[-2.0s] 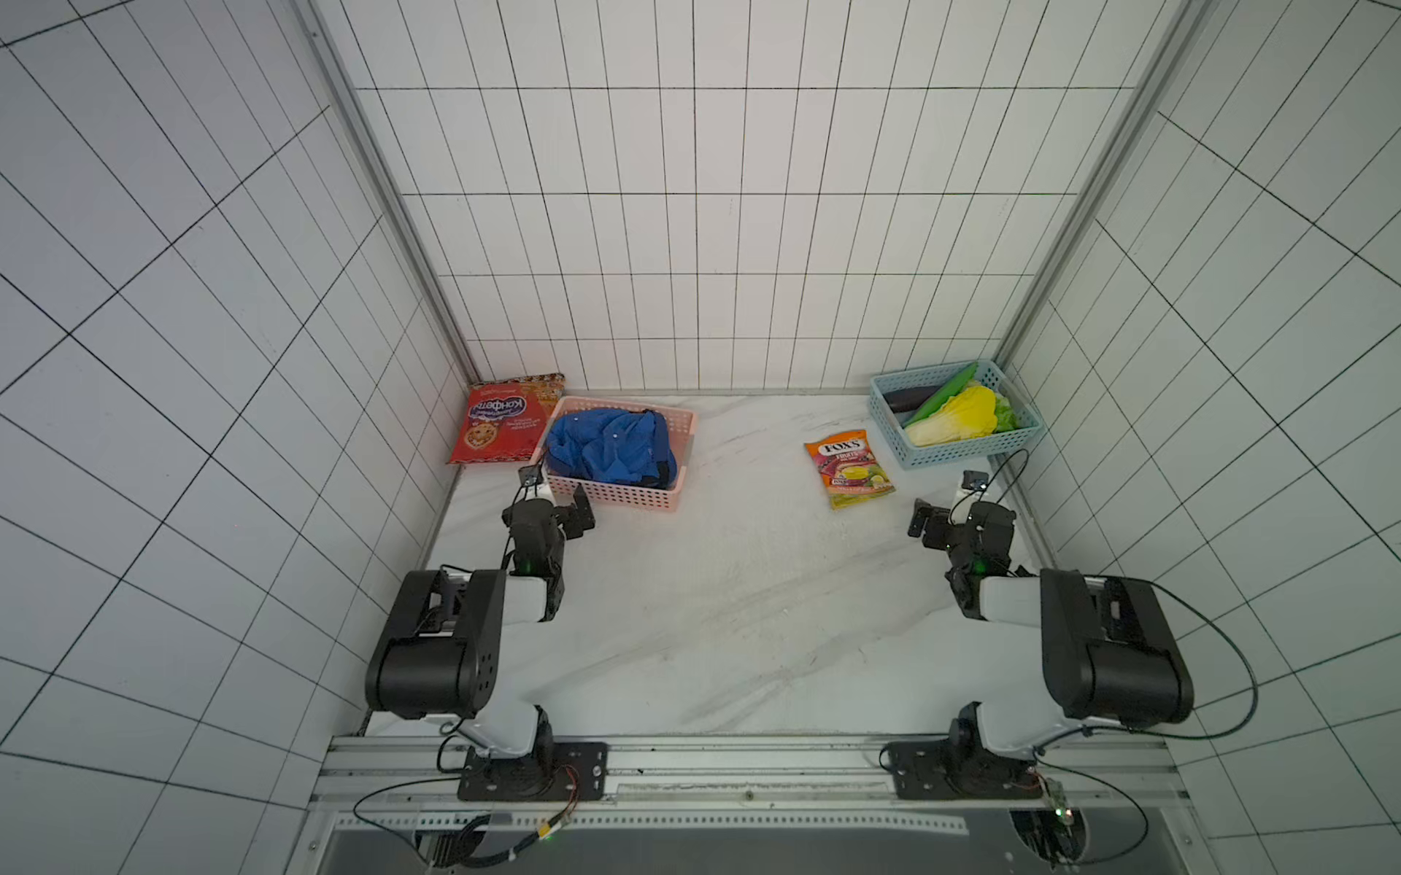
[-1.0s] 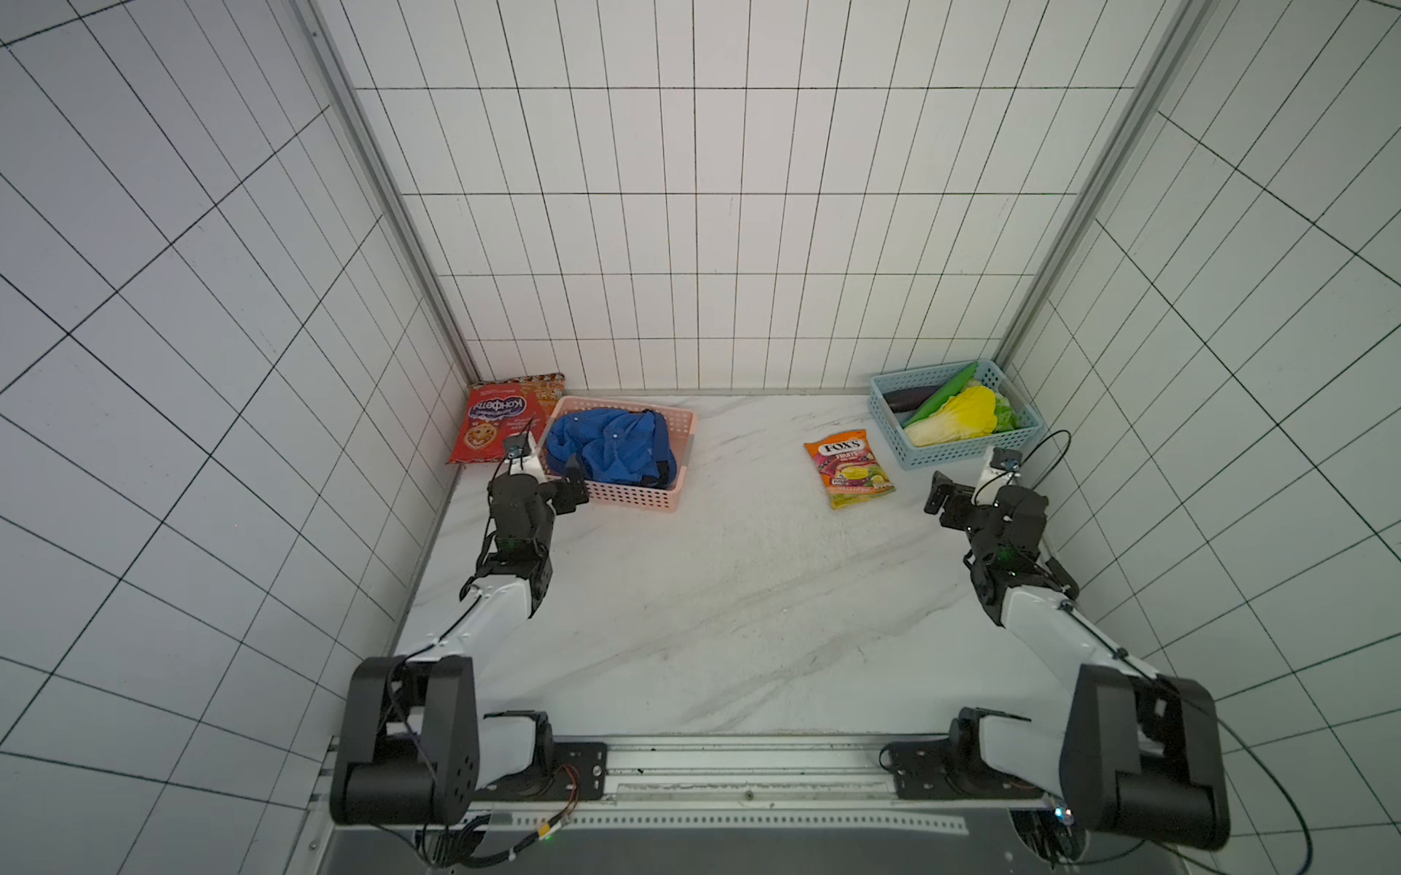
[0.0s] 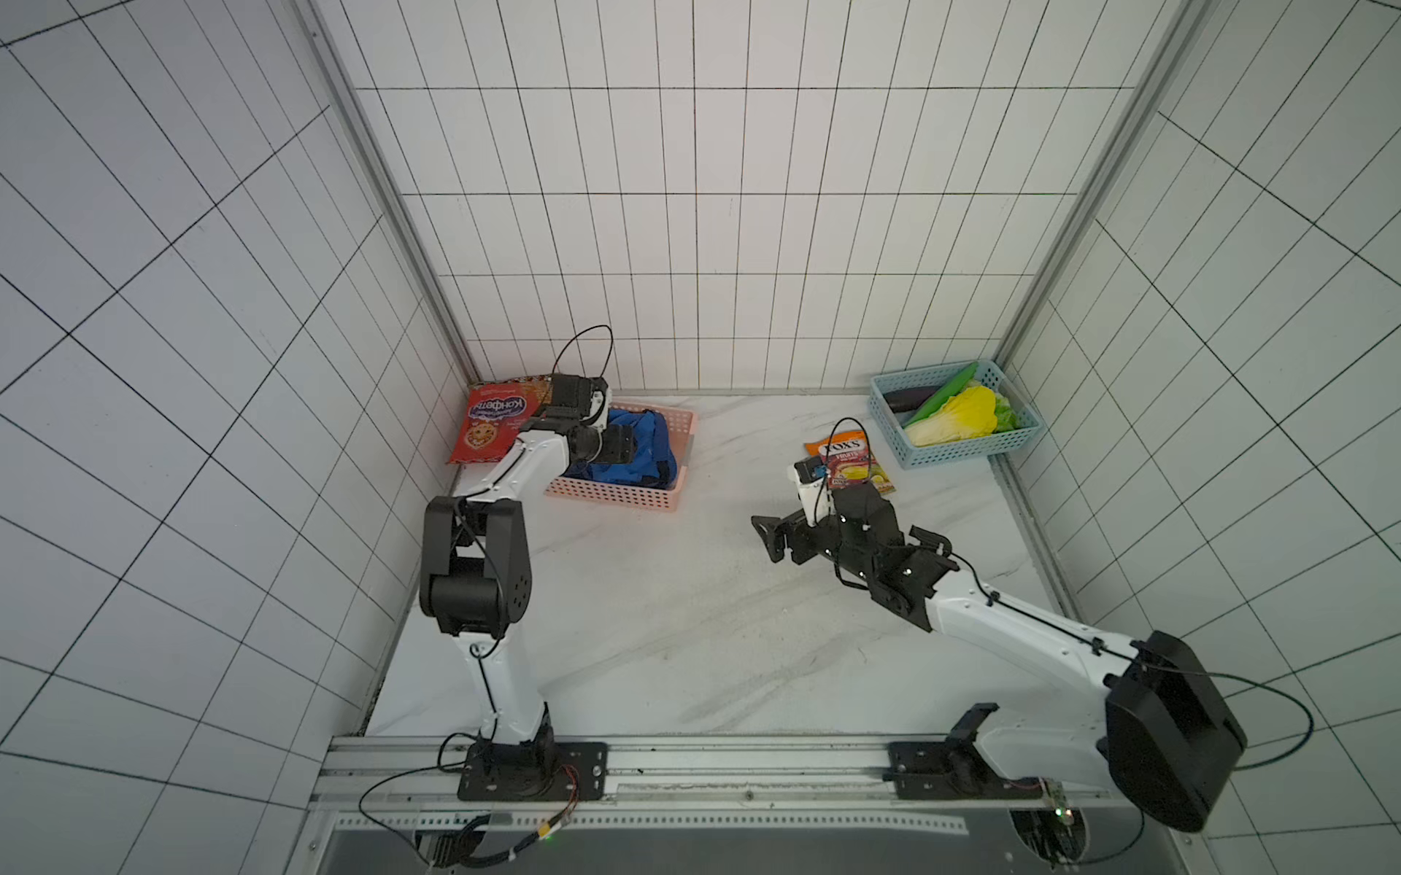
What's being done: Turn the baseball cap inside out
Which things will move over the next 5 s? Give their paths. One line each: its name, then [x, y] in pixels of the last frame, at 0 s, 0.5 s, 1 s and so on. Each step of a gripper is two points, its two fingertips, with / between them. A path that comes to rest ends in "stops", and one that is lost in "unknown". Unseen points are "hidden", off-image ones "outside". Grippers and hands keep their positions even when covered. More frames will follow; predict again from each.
blue baseball cap: [620, 446] [632, 435] [699, 469] [746, 495] [750, 498] [737, 502] [727, 507] [748, 489] [780, 470] [770, 458] [751, 448]
robot's left gripper: [599, 447]/[636, 447] [622, 430]/[624, 431] [667, 432]/[669, 433] [734, 462]/[735, 464] [730, 465]/[732, 467] [734, 472]/[735, 474] [748, 495]/[750, 497] [634, 399]/[672, 406] [685, 438]/[701, 429] [746, 464]/[748, 462] [725, 450]/[726, 450]
robot's right gripper: [753, 519]/[799, 496] [778, 503]/[830, 481] [794, 475]/[843, 445] [802, 499]/[828, 468] [824, 482]/[856, 452] [758, 509]/[787, 460] [747, 507]/[751, 501] [812, 483]/[813, 482] [826, 489]/[826, 487] [828, 497]/[828, 495] [852, 473]/[896, 449]

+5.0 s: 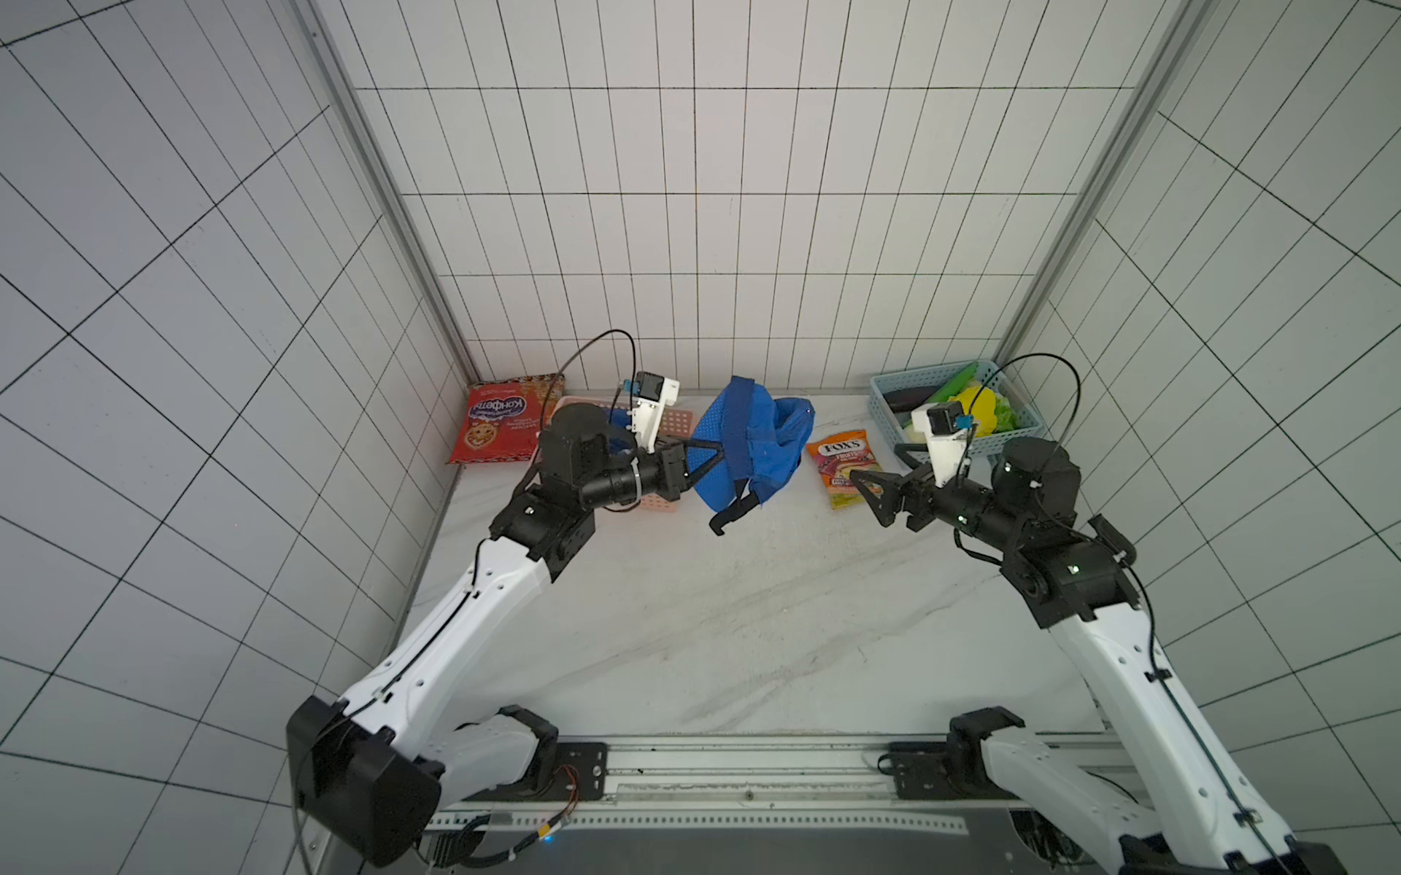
blue baseball cap: [751, 448] [741, 422] [734, 399] [735, 395] [741, 391] [756, 396] [779, 405] [782, 409] [784, 422] [787, 438] [786, 454]
robot's left gripper: [725, 450]/[726, 450] [708, 427]/[710, 427] [714, 423]/[716, 422] [715, 421]/[717, 421] [720, 408]/[722, 408] [732, 424]/[734, 424] [749, 432]/[751, 433] [746, 440]/[748, 441] [744, 448]/[746, 449] [738, 458]/[740, 459] [736, 476]/[738, 477]
robot's right gripper: [852, 473]/[895, 449] [782, 458]/[844, 420] [735, 452]/[794, 413] [733, 438]/[790, 401] [741, 452]/[797, 413] [777, 415]/[842, 387] [779, 398]/[849, 367] [782, 388]/[817, 367] [778, 392]/[801, 375] [784, 414]/[786, 412] [773, 474]/[773, 472]

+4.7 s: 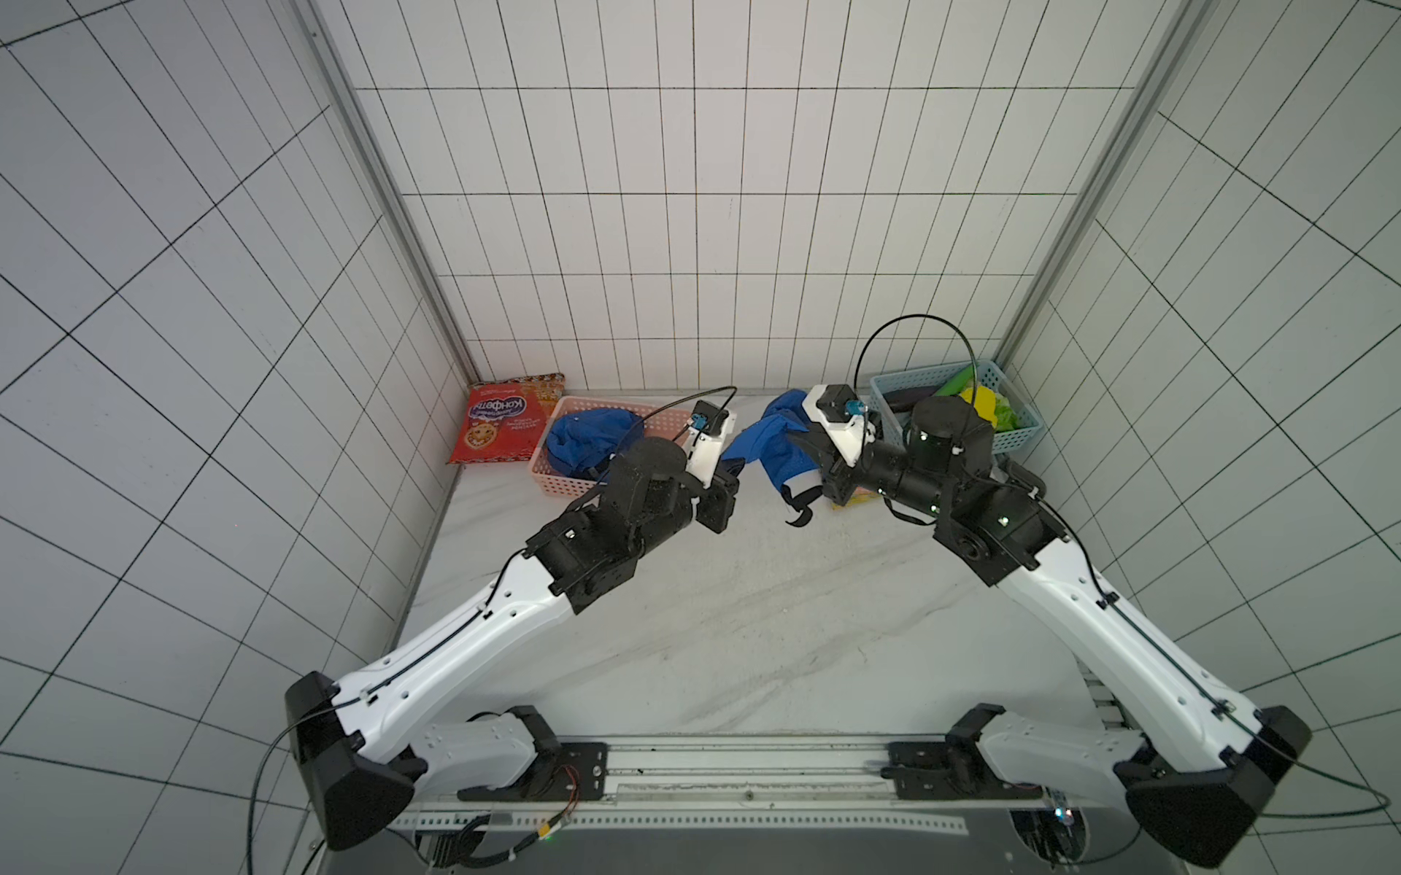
blue baseball cap: [788, 444] [784, 460] [792, 482] [811, 509] [803, 513] [793, 503] [778, 495] [764, 487] [755, 487] [746, 504] [739, 511]
robot's left gripper: [735, 460]/[737, 461] [743, 485]/[745, 487] [683, 485]/[724, 490] [726, 487]/[751, 496] [781, 488]/[794, 490] [791, 484]/[792, 484] [763, 460]/[764, 460] [760, 457]/[761, 457] [738, 470]/[738, 470] [740, 493]/[740, 493] [742, 477]/[743, 477]
robot's right gripper: [788, 434]/[789, 432] [764, 478]/[765, 477] [777, 467]/[778, 467] [780, 462]/[781, 463] [778, 464]/[778, 464] [788, 451]/[794, 455] [798, 462]/[832, 450] [770, 473]/[793, 467] [795, 454]/[798, 453] [789, 460]/[805, 451] [799, 502]/[830, 479]

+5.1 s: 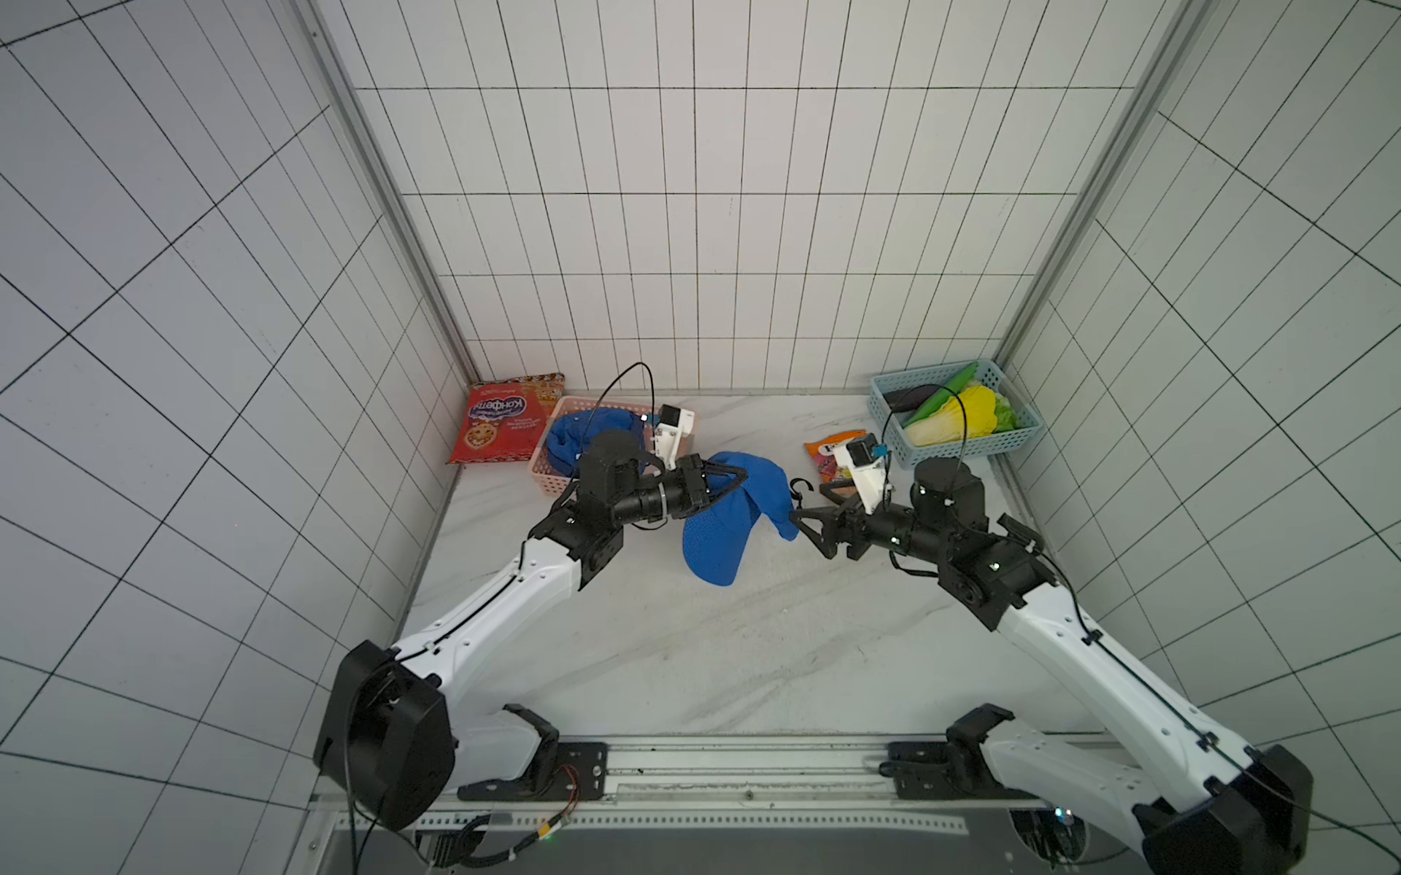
blue baseball cap: [738, 512] [739, 506] [752, 510] [772, 522] [792, 534] [781, 528] [783, 519] [774, 514] [757, 507] [753, 495] [749, 483]
robot's left gripper: [744, 476]/[745, 475] [749, 471]/[749, 471] [749, 471]/[749, 470] [723, 465]/[735, 449] [702, 470]/[726, 465] [751, 507]/[767, 516] [779, 518]/[780, 519] [770, 506]/[771, 506] [748, 500]/[748, 500] [728, 472]/[728, 471] [735, 453]/[736, 453]
robot's right gripper: [789, 514]/[819, 489] [770, 513]/[806, 479] [751, 508]/[785, 467] [775, 487]/[777, 485] [778, 508]/[780, 508] [775, 499]/[775, 499] [780, 488]/[781, 489] [795, 476]/[797, 480] [813, 478]/[813, 478] [856, 441]/[867, 466] [777, 460]/[790, 489]

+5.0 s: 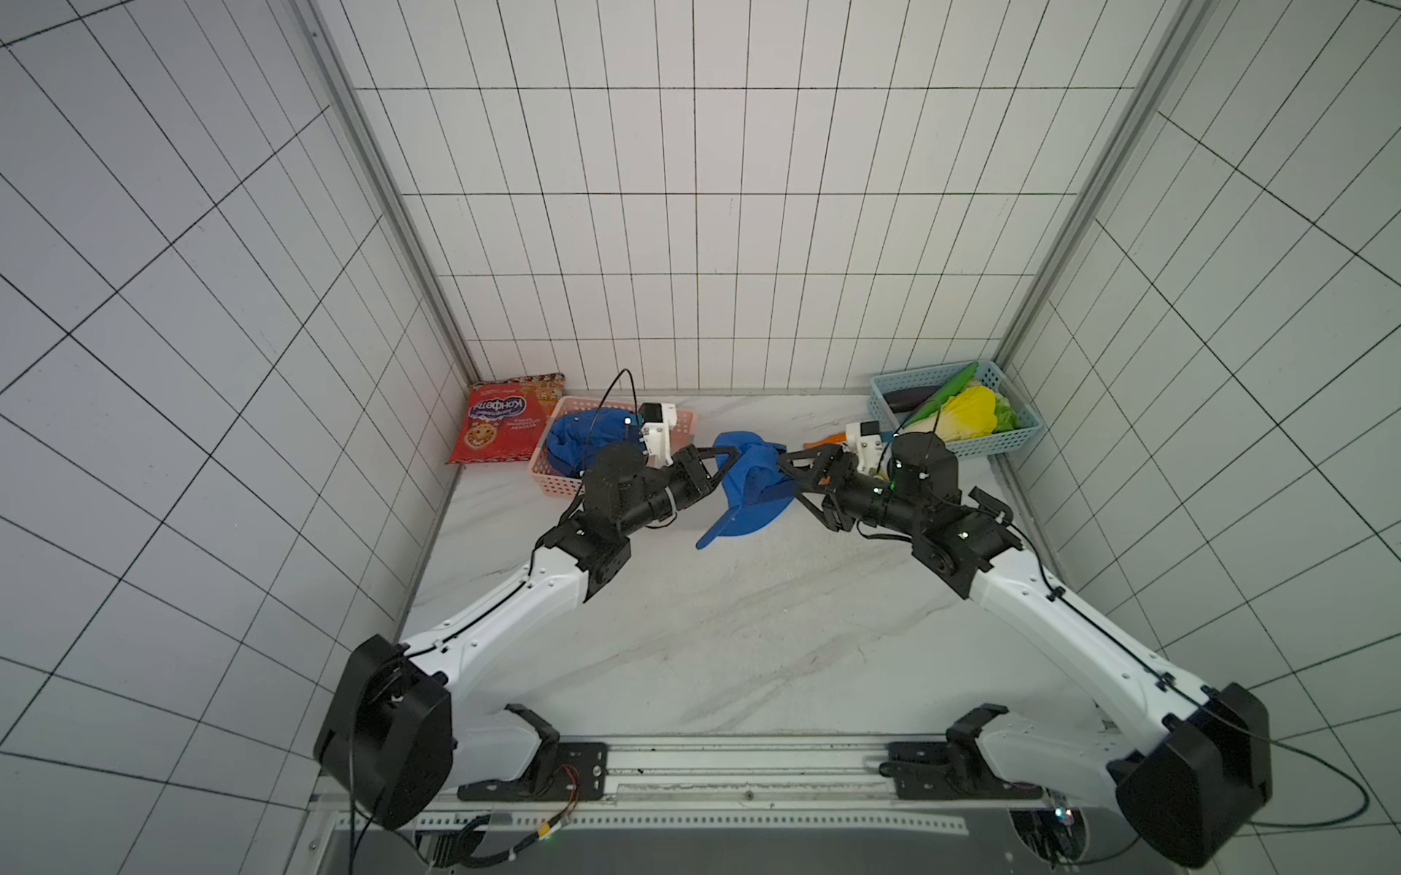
blue baseball cap: [749, 483] [744, 486] [749, 492] [771, 469] [781, 450] [784, 450] [749, 428] [743, 459] [768, 512] [782, 517] [792, 514]
robot's left gripper: [735, 453]/[736, 452] [740, 456]/[741, 455] [732, 461]/[747, 450] [724, 500]/[762, 517] [703, 499]/[754, 522] [730, 495]/[749, 506] [700, 466]/[702, 467] [675, 466]/[677, 468] [712, 503]/[713, 505] [727, 510]/[727, 512] [720, 525]/[723, 534]
robot's right gripper: [777, 460]/[790, 490] [744, 461]/[751, 476] [744, 463]/[745, 464] [778, 429]/[778, 431] [783, 408]/[783, 410] [787, 401]/[787, 403] [808, 455]/[809, 458] [854, 444]/[872, 478] [815, 468]/[836, 507] [783, 493]/[796, 519] [780, 482]/[780, 484]

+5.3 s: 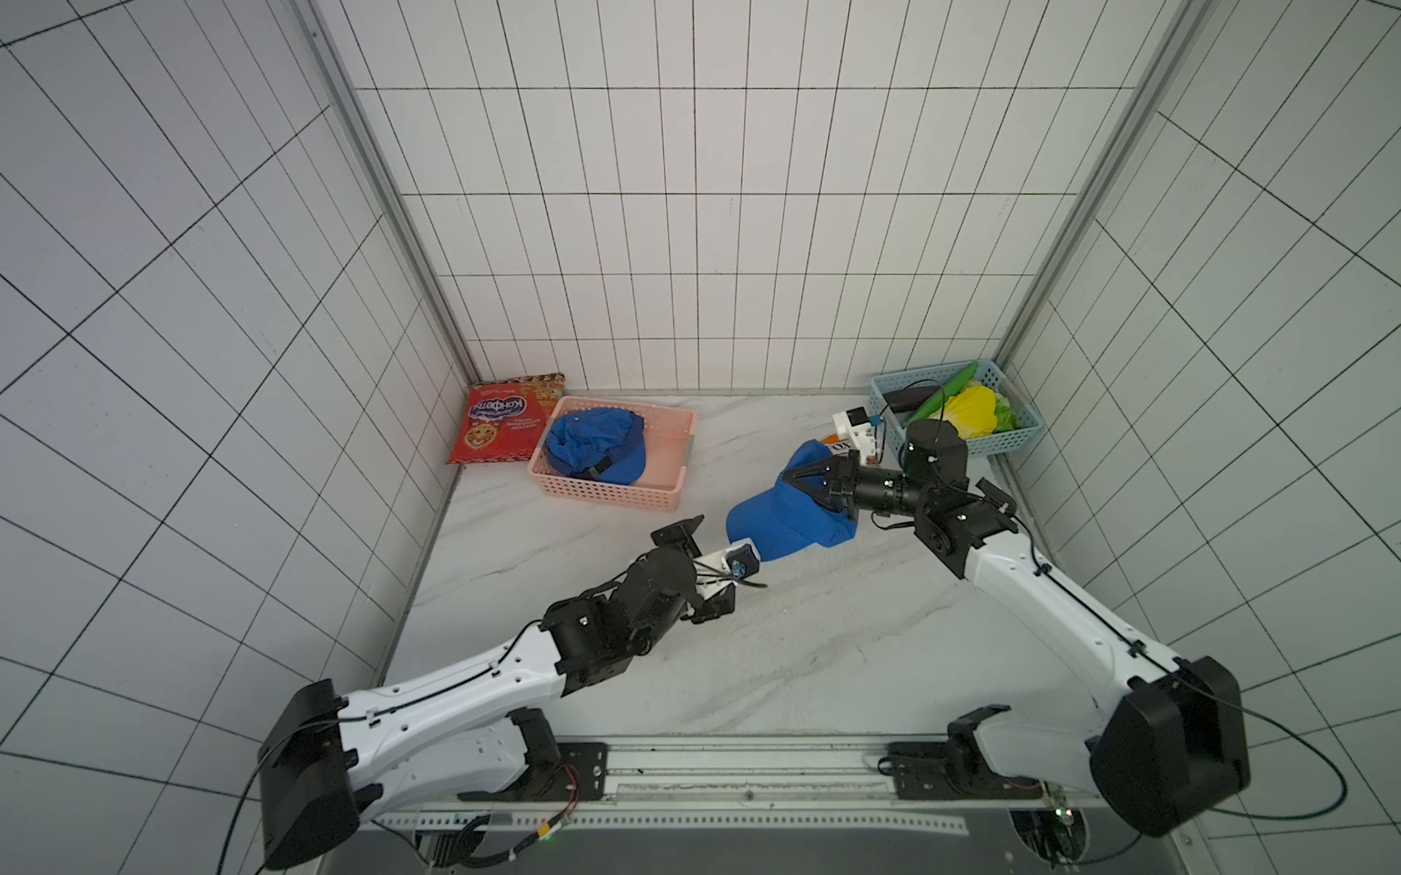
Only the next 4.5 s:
blue baseball cap: [795, 505] [786, 497] [792, 475] [751, 472] [731, 474] [740, 482] [749, 491] [761, 497] stops
robot's left gripper: [701, 520]/[731, 574] [683, 509]/[714, 505] [748, 512]/[758, 486] [723, 463]/[724, 463] [703, 469]/[704, 469] [706, 468]/[707, 469] [704, 472]/[704, 472] [727, 494]/[727, 494] [687, 556]/[709, 522] [671, 504]/[709, 481]
robot's right gripper: [784, 475]/[784, 476] [788, 457]/[788, 457] [789, 439]/[790, 439] [816, 461]/[827, 460] [840, 471]/[850, 490] [798, 495]/[805, 510] [802, 490]/[802, 491] [812, 445]/[813, 445] [773, 449]/[779, 447] [794, 428]/[834, 424]

